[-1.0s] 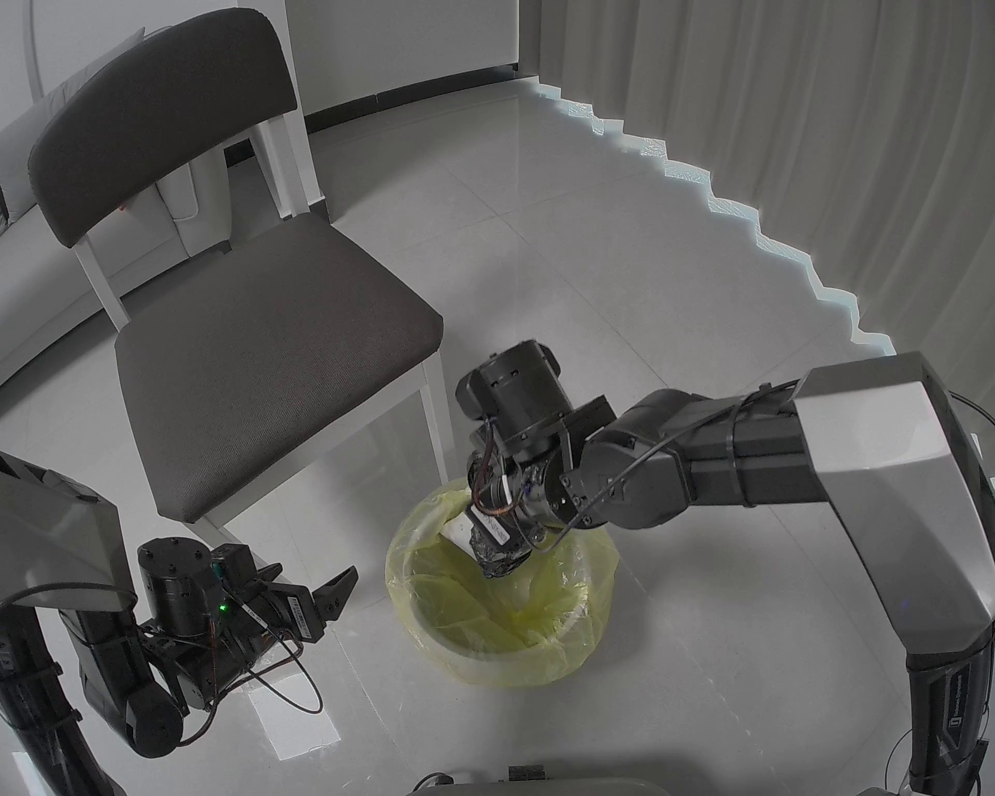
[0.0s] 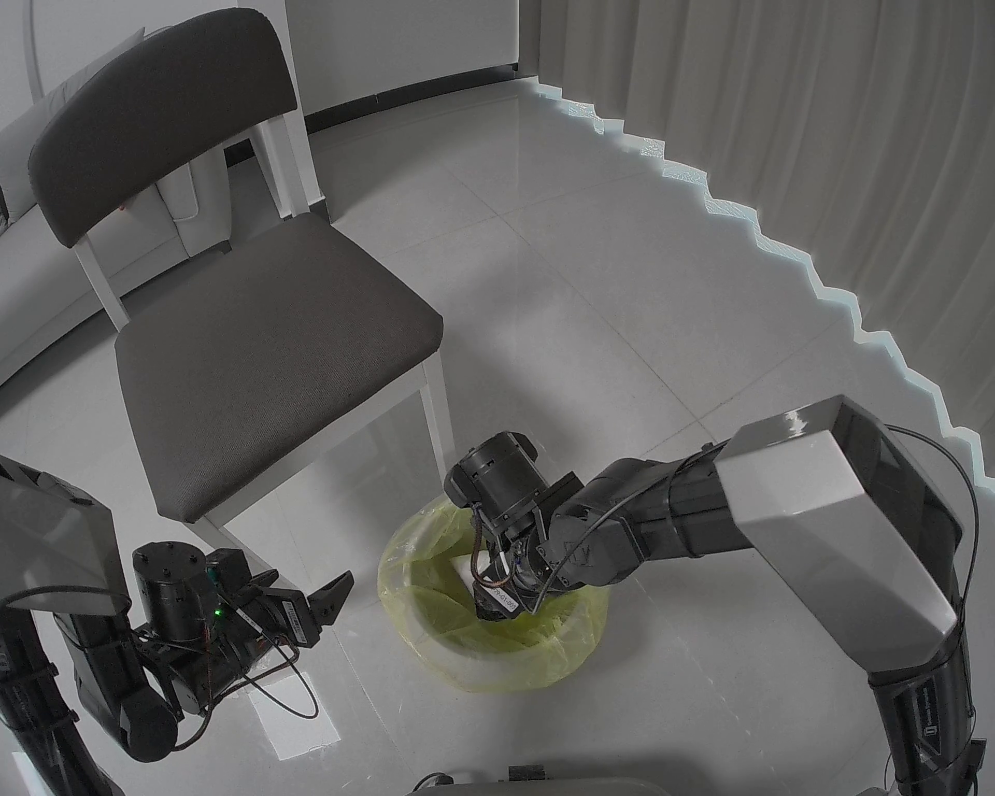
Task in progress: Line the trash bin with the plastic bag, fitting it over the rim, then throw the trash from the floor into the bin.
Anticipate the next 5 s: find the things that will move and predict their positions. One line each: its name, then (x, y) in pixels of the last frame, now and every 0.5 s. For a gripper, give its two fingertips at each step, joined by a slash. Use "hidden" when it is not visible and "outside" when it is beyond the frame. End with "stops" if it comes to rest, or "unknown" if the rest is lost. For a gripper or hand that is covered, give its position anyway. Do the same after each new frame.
crumpled black and white wrapper: (490, 588) (503, 608) stops
robot's left gripper: (280, 578)/(351, 584) (289, 565)/(361, 570) (331, 559)/(399, 567) (330, 570)/(392, 577) (324, 570)/(385, 576) (284, 570)/(345, 572) (283, 560)/(346, 564) (280, 550)/(344, 555) (263, 544)/(331, 553) (184, 519)/(256, 533) (113, 597)/(179, 628)
robot's right gripper: (516, 566)/(519, 563) (496, 572)/(558, 514) (580, 541)/(645, 491) (633, 530)/(697, 484) (616, 548)/(678, 503) (596, 549)/(655, 510) (596, 555)/(652, 518) (600, 569)/(656, 532) (665, 525)/(730, 484) (821, 442)/(892, 414) outside

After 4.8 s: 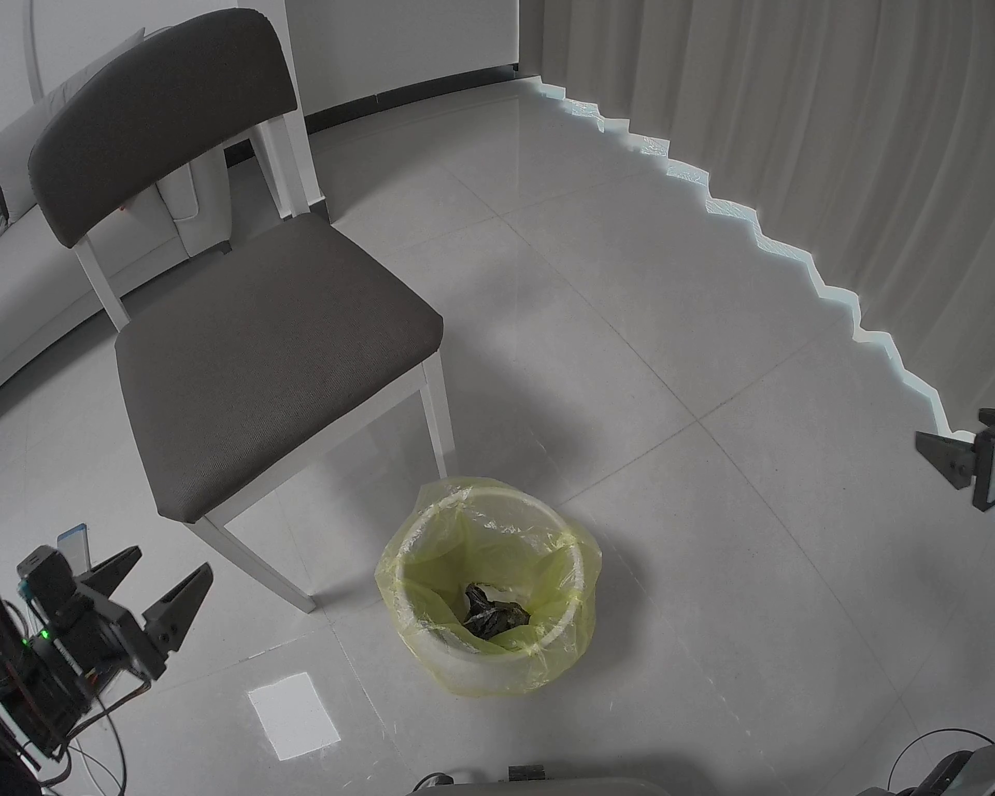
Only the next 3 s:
robot's left gripper: (143, 558)/(212, 581) (72, 612)/(130, 651) (34, 633)/(84, 678) (28, 636)/(85, 664) (39, 661)/(99, 682) (35, 658)/(95, 681) (53, 667)/(125, 705)
robot's right gripper: (922, 435)/(983, 415) outside outside (969, 640)/outside (963, 642)/outside (941, 666)/(991, 626) (945, 660)/(994, 632)

